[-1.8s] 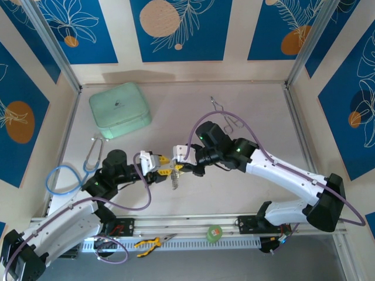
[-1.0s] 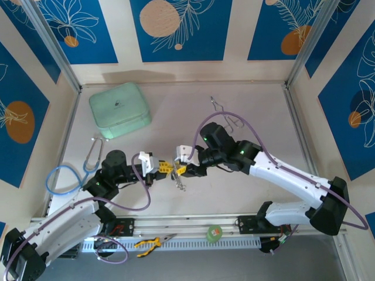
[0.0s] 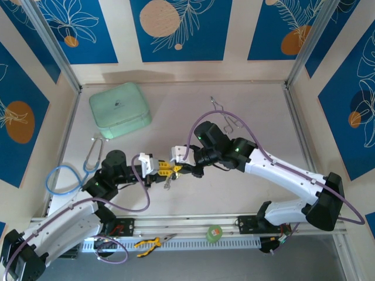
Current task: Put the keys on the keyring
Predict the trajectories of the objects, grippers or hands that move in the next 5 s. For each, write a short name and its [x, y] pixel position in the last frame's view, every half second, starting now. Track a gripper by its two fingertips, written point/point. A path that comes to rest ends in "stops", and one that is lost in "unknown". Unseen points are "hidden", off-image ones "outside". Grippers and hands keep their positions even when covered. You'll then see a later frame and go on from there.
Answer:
metal key holder with rings: [171, 175] [173, 177] [175, 177] [177, 175] [173, 177] [174, 177] [174, 176] [176, 174] [174, 176] [177, 176] [179, 176]
robot's right gripper: [175, 168]/[175, 168] [176, 168]/[176, 160] [179, 168]/[181, 161] [179, 168]/[179, 167] [178, 170]/[178, 169] [178, 171]/[179, 165] [176, 169]/[176, 168] [178, 166]/[178, 166] [175, 170]/[175, 170] [175, 170]/[175, 170] [177, 173]/[177, 164]

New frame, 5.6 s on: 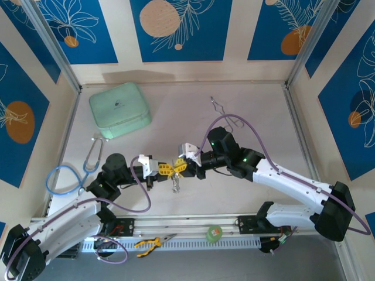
robot's right gripper: [175, 170]/[175, 167] [176, 168]/[176, 168] [177, 169]/[177, 169] [181, 168]/[181, 160] [181, 167]/[181, 162] [181, 167]/[181, 167] [180, 169]/[180, 165] [179, 168]/[180, 161] [178, 167]/[178, 167] [178, 169]/[178, 169] [181, 169]/[181, 162]

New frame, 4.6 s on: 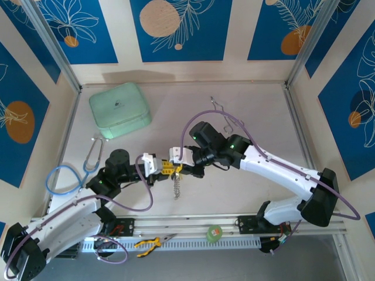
robot's right gripper: [178, 169]/[178, 169] [183, 167]/[183, 161] [178, 168]/[179, 162] [179, 166]/[179, 166] [178, 168]/[178, 168] [182, 168]/[182, 162] [180, 168]/[180, 166] [180, 171]/[180, 169] [180, 170]/[180, 162] [177, 168]/[177, 168] [178, 166]/[178, 166]

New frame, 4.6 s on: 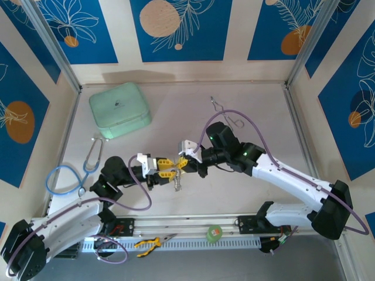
metal key holder with rings: [177, 174] [176, 175] [175, 175] [174, 177] [173, 176] [176, 176] [177, 175] [178, 175] [181, 175] [178, 174] [158, 158]
yellow-headed key: [181, 169] [179, 170] [178, 171] [180, 170] [180, 170] [180, 171] [180, 171] [180, 170] [182, 168] [179, 164] [163, 146]
robot's left gripper: [175, 165]/[176, 172] [173, 166]/[174, 170] [174, 169]/[174, 169] [174, 168]/[174, 169] [175, 168]/[176, 169] [175, 168]/[175, 169] [175, 167]/[175, 168] [175, 167]/[175, 168] [175, 167]/[175, 168] [144, 147]/[160, 163] [131, 146]/[152, 153]
robot's right gripper: [178, 166]/[178, 166] [177, 168]/[177, 168] [180, 169]/[180, 162] [180, 167]/[180, 165] [179, 168]/[179, 167] [185, 173]/[186, 164] [181, 174]/[181, 165] [179, 168]/[179, 168] [184, 166]/[184, 166] [178, 167]/[178, 167] [161, 142]/[161, 142]

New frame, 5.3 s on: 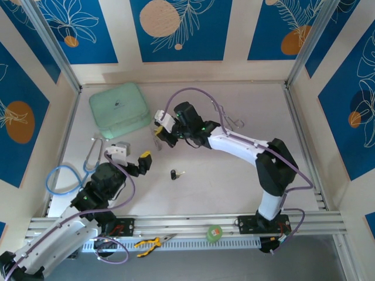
metal key holder with rings: [156, 138] [148, 138] [167, 147] [174, 149] stops
yellow-headed key: [158, 131] [154, 126] hidden [198, 153] stops
robot's left gripper: [127, 146]/[148, 151] [115, 147]/[138, 148] [122, 147]/[145, 148] [124, 146]/[146, 145] [130, 147]/[151, 147] stops
robot's right gripper: [157, 133]/[158, 133] [152, 127]/[152, 127] [191, 149]/[191, 149] [201, 150]/[206, 143] [192, 148]/[197, 147] [182, 155]/[188, 153] [183, 154]/[189, 151] [182, 154]/[188, 152] [185, 153]/[187, 152] [187, 152]/[187, 152] [182, 152]/[182, 152]

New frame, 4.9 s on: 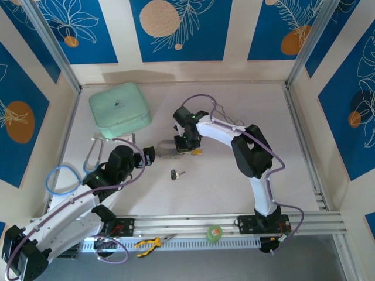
metal key holder with rings: [172, 149] [173, 150] [173, 150] [172, 150] [172, 150] [172, 150] [171, 148] [186, 152] [185, 150] [193, 157] [191, 162]
robot's left gripper: [128, 149]/[149, 147] [128, 148]/[149, 147] [128, 149]/[149, 147] [128, 149]/[149, 147] [128, 149]/[149, 147] [128, 149]/[149, 147] [127, 148]/[148, 147] [134, 139]/[153, 146] [149, 135]/[161, 145] [167, 143]/[172, 149] [184, 154]/[185, 159]
robot's right gripper: [182, 152]/[182, 152] [184, 154]/[184, 154] [182, 154]/[186, 154] [183, 155]/[186, 155] [184, 156]/[186, 156] [185, 156]/[185, 156] [185, 151]/[185, 151] [186, 140]/[186, 140] [185, 135]/[185, 135] [195, 146]/[195, 146] [191, 154]/[191, 154]

